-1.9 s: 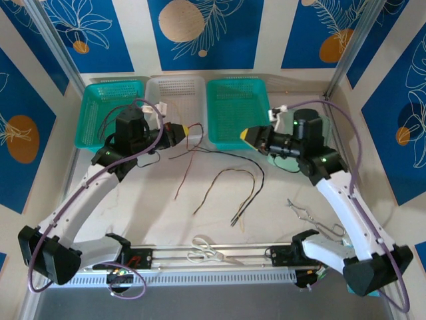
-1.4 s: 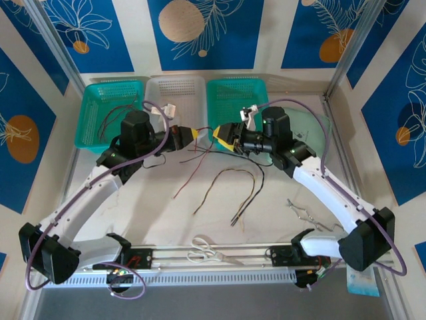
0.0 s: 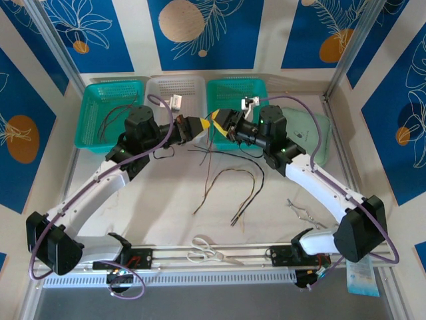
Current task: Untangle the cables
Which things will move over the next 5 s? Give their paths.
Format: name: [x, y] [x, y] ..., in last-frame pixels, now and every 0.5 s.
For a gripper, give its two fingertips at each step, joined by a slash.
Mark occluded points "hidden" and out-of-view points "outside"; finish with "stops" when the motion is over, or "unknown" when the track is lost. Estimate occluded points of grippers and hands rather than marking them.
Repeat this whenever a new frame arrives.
red wire: [210, 150] [210, 140] [218, 139] [216, 137] [221, 136] [216, 132] [216, 133] [240, 138] [264, 144] [274, 148] [263, 152]
black wire: [212, 131] [213, 128] [218, 125] [217, 122] [220, 121] [216, 119] [217, 120] [248, 122] [278, 124] [292, 126] [279, 127]
robot's left gripper: [209, 124]/[209, 124] [211, 119]/[211, 119] [210, 106]/[210, 106] [212, 104]/[212, 104] [213, 102]/[213, 102] [213, 101]/[213, 101] [211, 100]/[211, 99] [201, 95]/[201, 95] [184, 102]/[184, 102] [184, 112]/[188, 106] [230, 130]/[238, 131]
robot's right gripper: [212, 116]/[216, 122] [208, 115]/[211, 121] [234, 125]/[241, 122] [222, 135]/[227, 124] [215, 115]/[219, 106] [210, 105]/[213, 98] [211, 104]/[211, 104] [234, 119]/[234, 119] [287, 99]/[287, 99] [298, 102]/[298, 102] [268, 110]/[268, 110]

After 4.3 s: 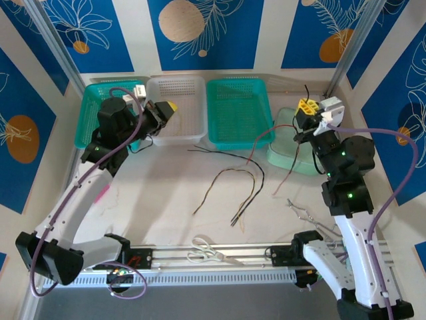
red wire: [279, 147] [267, 150] [256, 154] [241, 153] [210, 137] [179, 121] [158, 116] [151, 90] [141, 71] [140, 73] [140, 76]
black wire: [297, 125] [284, 126] [272, 127] [267, 128] [292, 126] [317, 124] [325, 119] [291, 96] [269, 78] [257, 93] [244, 108]
robot's left gripper: [175, 107]/[175, 107] [215, 120]/[222, 119] [242, 141]/[250, 142] [249, 149]/[249, 149] [213, 135]/[213, 135] [157, 131]/[157, 130] [147, 121]/[148, 121] [140, 75]/[140, 75] [130, 53]/[131, 53] [131, 46]/[132, 46] [127, 47]/[127, 47]
robot's right gripper: [302, 101]/[302, 100] [280, 107]/[280, 107] [265, 110]/[265, 110] [266, 110]/[267, 110] [306, 103]/[306, 103] [346, 101]/[346, 101] [347, 98]/[347, 98] [316, 57]/[316, 57] [294, 31]/[294, 31] [252, 53]/[253, 53] [241, 88]/[242, 88]

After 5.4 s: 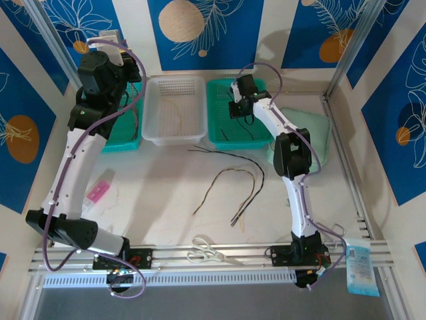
red wire: [131, 75] [134, 89] [122, 90] [118, 99] [117, 111] [117, 117] stops
black wire: [240, 119] [253, 118] stops
robot's left gripper: [125, 51]/[126, 51] [123, 55]/[124, 55] [110, 51]/[111, 51] [106, 65]/[107, 65] [111, 93]/[111, 93] [111, 114]/[111, 114] [123, 122]/[124, 122] [118, 130]/[131, 122] [110, 107]/[129, 100] [135, 117]/[157, 114] [173, 153]/[194, 153]
robot's right gripper: [235, 112]/[235, 112] [231, 121]/[244, 119] [235, 102]/[251, 99] [237, 112]/[253, 110] [240, 113]/[256, 111] [244, 113]/[260, 111] [247, 116]/[263, 115] [250, 117]/[267, 116] [252, 128]/[269, 127] [249, 165]/[267, 166] [248, 209]/[260, 209]

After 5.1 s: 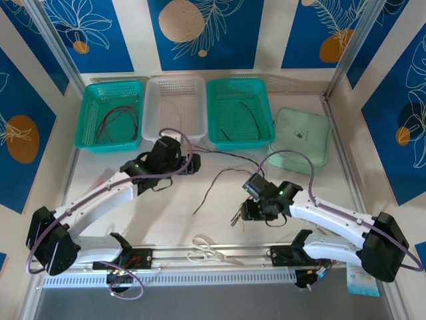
yellow wire: [232, 183] [232, 183] [232, 183] [232, 183] [232, 183] [232, 182] [228, 175] [221, 176] [217, 176] stops
black wire: [230, 183] [230, 183] [230, 183] [230, 183] [230, 183] [230, 181] [228, 174] [221, 175] [216, 176] stops
robot's left gripper: [176, 159]/[196, 160] [193, 183]/[212, 184] [190, 186]/[209, 187] [189, 185]/[208, 185] [189, 185]/[208, 185] [190, 181]/[208, 185] [210, 181]/[219, 196] [224, 160]/[229, 176] [221, 149]/[222, 165] [225, 147]/[225, 157] [233, 152]/[232, 160]
robot's right gripper: [247, 214]/[259, 214] [243, 224]/[253, 223] [243, 225]/[250, 224] [238, 222]/[245, 221] [242, 226]/[246, 225] [245, 215]/[245, 215] [249, 186]/[250, 186] [245, 182]/[245, 182] [244, 172]/[244, 172] [243, 168]/[243, 168] [245, 163]/[245, 163]

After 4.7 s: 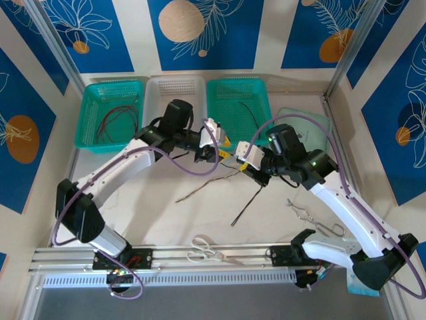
yellow wire: [217, 177] [218, 177] [219, 176] [221, 176] [222, 157] [222, 151] [220, 147] [217, 144] [215, 139] [202, 113] [229, 115]
black wire: [216, 178] [217, 177] [218, 177] [221, 178] [220, 163] [220, 159] [218, 156] [215, 154] [213, 151] [216, 116] [251, 107]
robot's left gripper: [229, 146]/[229, 155] [233, 154]/[231, 162] [234, 153]/[233, 159] [235, 148]/[235, 148] [229, 119]/[229, 119] [226, 109]/[226, 109] [226, 110]/[226, 110] [226, 111]/[226, 111] [219, 103]/[219, 103] [181, 87]/[181, 87] [203, 108]/[203, 108]
robot's right gripper: [243, 167]/[243, 167] [246, 160]/[246, 160] [241, 157]/[241, 157] [241, 157]/[246, 143] [241, 150]/[248, 134] [226, 138]/[231, 126] [222, 130]/[227, 119] [221, 123]/[221, 123] [228, 130]/[228, 130] [268, 112]/[268, 112] [282, 81]/[282, 81]

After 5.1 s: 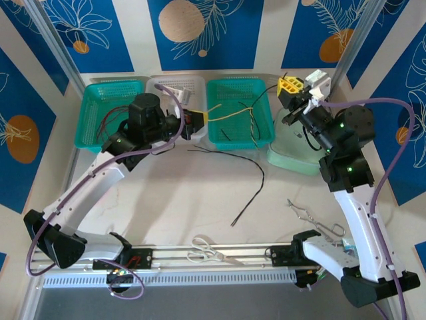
yellow wire: [237, 117] [230, 124] [220, 126] [208, 124] [196, 124] [182, 123] [176, 124] [168, 123] [164, 135] [135, 146] [138, 139]
black wire: [259, 107] [254, 105] [255, 102] [261, 99] [267, 99] [274, 99] [275, 102] [280, 103] [293, 107] [335, 137] [304, 111]
robot's left gripper: [206, 115]/[206, 115] [214, 148]/[214, 148] [188, 142]/[188, 142] [163, 134]/[164, 134] [147, 131]/[147, 131] [135, 129]/[135, 129] [119, 130]/[120, 130] [109, 132]/[109, 132] [109, 144]/[110, 144] [97, 144]/[97, 144] [102, 131]/[103, 131]
robot's right gripper: [282, 79]/[282, 79] [288, 62]/[288, 62] [312, 61]/[312, 61] [320, 69]/[320, 69] [334, 72]/[334, 72] [346, 75]/[346, 75] [359, 78]/[359, 78] [371, 82]/[371, 82] [386, 81]/[386, 81] [387, 80]/[387, 80] [336, 57]/[336, 57]

